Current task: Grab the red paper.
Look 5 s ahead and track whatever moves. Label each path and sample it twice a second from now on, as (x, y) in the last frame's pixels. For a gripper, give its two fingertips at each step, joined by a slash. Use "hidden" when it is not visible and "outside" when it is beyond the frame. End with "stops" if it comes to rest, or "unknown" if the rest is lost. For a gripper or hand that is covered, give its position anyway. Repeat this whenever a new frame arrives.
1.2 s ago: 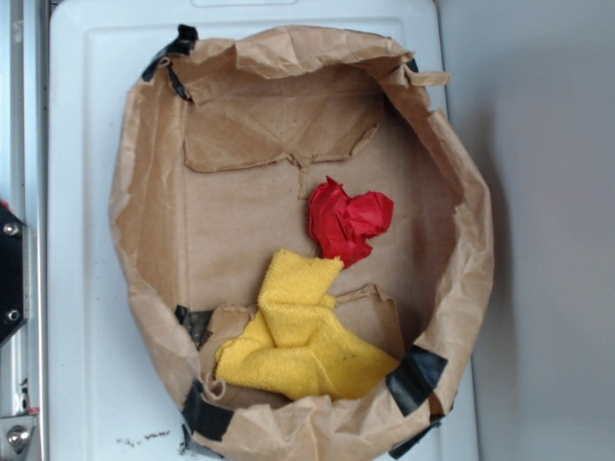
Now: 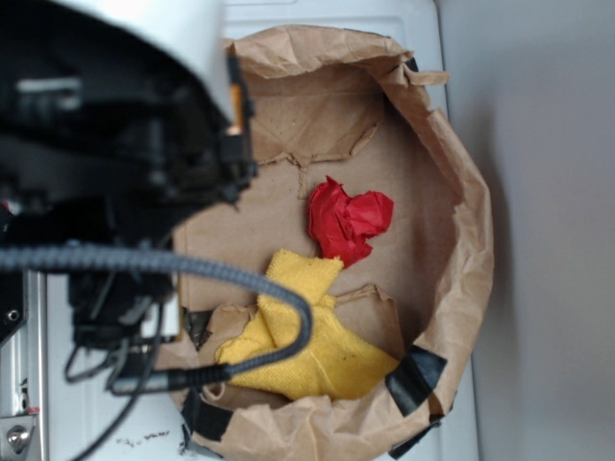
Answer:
crumpled red paper: (347, 220) (347, 220) (347, 220) (347, 220) (349, 220) (384, 236) (406, 246) (407, 247) (407, 246) (407, 244) hidden
black robot gripper: (163, 163)/(168, 312) (207, 163)/(208, 312) (252, 166)/(253, 317) (303, 132)/(301, 269) (344, 154)/(339, 261) (369, 187)/(355, 287) (372, 200)/(357, 301) (336, 186)/(333, 300) (332, 182)/(331, 303) (380, 185)/(377, 292) (384, 197)/(381, 288)

